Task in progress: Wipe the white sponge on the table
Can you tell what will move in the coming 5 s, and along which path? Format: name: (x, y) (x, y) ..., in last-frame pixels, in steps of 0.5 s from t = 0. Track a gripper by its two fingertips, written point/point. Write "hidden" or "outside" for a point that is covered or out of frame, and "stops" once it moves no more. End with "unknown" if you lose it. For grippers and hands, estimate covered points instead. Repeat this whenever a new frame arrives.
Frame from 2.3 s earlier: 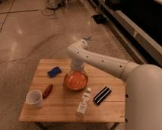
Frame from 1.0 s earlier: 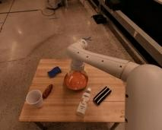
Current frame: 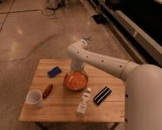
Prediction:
robot's right gripper: (84, 75)/(67, 75) (79, 72)/(63, 72) (68, 69)/(53, 68) (61, 68)/(46, 68) (59, 69)/(44, 69) (60, 74)/(46, 73) (60, 73)/(46, 71) (59, 71)/(45, 70) (58, 73)/(47, 72) (54, 72)/(50, 72) (55, 72)/(54, 72)

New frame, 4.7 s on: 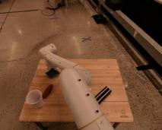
blue sponge: (52, 73) (58, 74) (57, 76) (52, 78) (48, 79) (46, 77) (49, 74) (54, 72) (56, 73) (59, 75) (57, 79)
robot's right gripper: (53, 72)/(52, 72) (58, 73)/(57, 73) (59, 74)/(58, 74) (52, 75)/(51, 75) (48, 77)/(47, 77) (45, 75)/(44, 75) (49, 72)/(48, 72) (57, 70)/(56, 71) (61, 71)/(60, 72) (63, 73)/(62, 73) (61, 76)/(60, 76)

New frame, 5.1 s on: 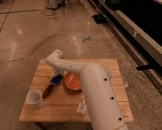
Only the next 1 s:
blue sponge: (57, 79) (51, 81) (47, 80)
robot's right gripper: (60, 77)/(59, 77) (54, 77)/(54, 78) (50, 77)/(50, 77)

